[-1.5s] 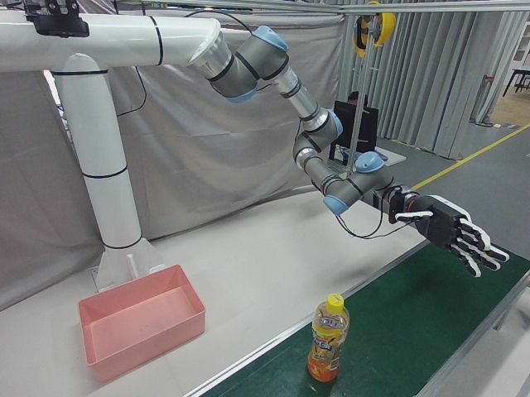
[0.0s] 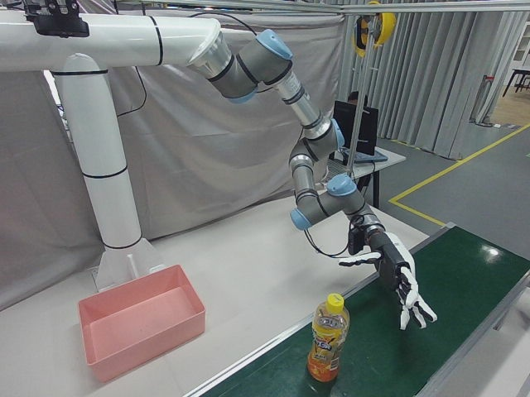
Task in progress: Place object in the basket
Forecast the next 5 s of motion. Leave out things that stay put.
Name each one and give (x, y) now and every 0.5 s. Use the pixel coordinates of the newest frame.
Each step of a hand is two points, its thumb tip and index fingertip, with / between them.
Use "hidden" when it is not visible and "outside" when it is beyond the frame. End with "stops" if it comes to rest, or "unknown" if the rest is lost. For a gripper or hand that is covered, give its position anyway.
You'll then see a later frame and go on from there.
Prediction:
orange drink bottle with yellow cap: (328, 339) (328, 339) (328, 339) (328, 339) (327, 333) (325, 321) (285, 308) (244, 295) (204, 285) (168, 283) (143, 292)
five-fingered robot hand: (340, 263)/(407, 307) (321, 277)/(387, 328) (302, 291)/(367, 349) (294, 311)/(349, 363) (295, 317)/(341, 351) (306, 310)/(343, 314) (266, 295)/(297, 302) (227, 280)/(252, 290) (191, 267)/(207, 281) (165, 259)/(162, 281) (150, 254)/(139, 290)

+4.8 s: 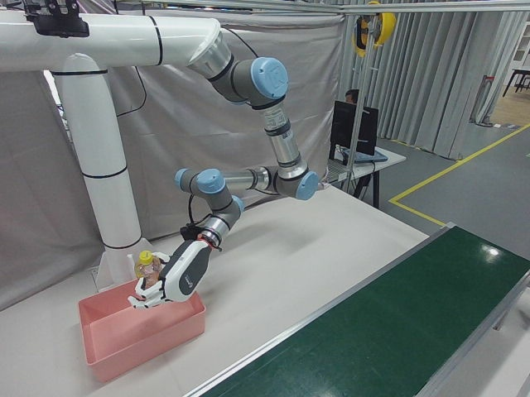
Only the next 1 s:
orange drink bottle with yellow cap: (151, 282) (135, 301) (128, 311)
five-fingered robot hand: (152, 255)/(140, 281) (148, 254)/(137, 298) (146, 254)/(136, 307)

